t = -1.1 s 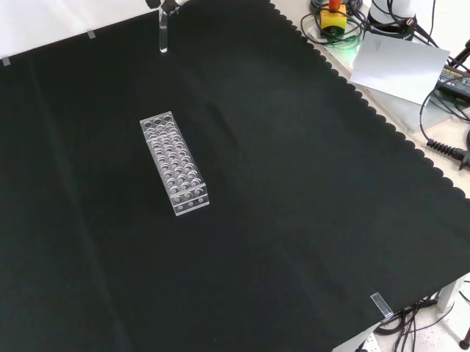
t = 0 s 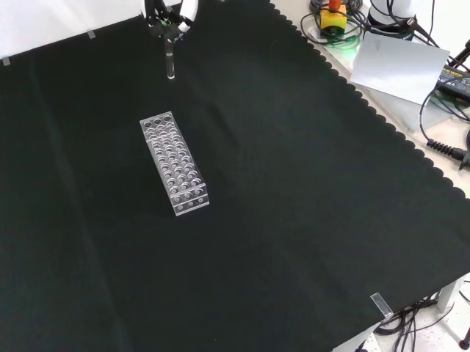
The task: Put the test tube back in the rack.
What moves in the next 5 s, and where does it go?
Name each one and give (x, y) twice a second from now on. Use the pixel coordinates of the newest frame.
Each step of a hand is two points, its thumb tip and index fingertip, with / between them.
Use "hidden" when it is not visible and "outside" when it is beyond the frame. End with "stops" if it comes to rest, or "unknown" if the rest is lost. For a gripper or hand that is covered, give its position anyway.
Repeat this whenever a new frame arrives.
clear glass test tube: (169, 54) (168, 70) (163, 78) (164, 85) (167, 90) (167, 93) (164, 94) (163, 95) (163, 97) (164, 99) (164, 102)
white and black robot hand: (172, 37)/(163, 32) (171, 55)/(162, 50) (167, 64)/(157, 59) (166, 71)/(157, 67) (169, 78)/(159, 74) (169, 81)/(160, 77) (167, 82)/(157, 78) (165, 83)/(156, 79) (165, 85)/(156, 81) (168, 87)/(158, 84) (167, 91)/(157, 87)

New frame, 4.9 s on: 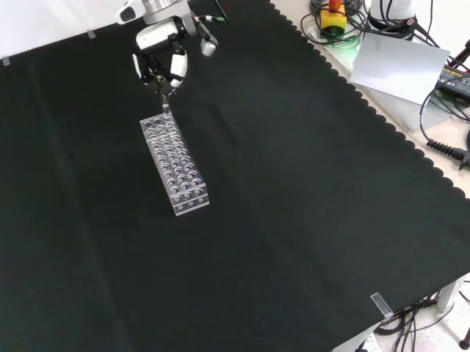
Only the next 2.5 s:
clear glass test tube: (164, 101) (164, 105) (164, 107) (168, 113) (171, 117) (168, 117)
white and black robot hand: (167, 90)/(158, 87) (165, 94)/(156, 90) (167, 96)/(157, 93) (171, 103)/(162, 100) (175, 109)/(162, 106) (172, 105)/(140, 102)

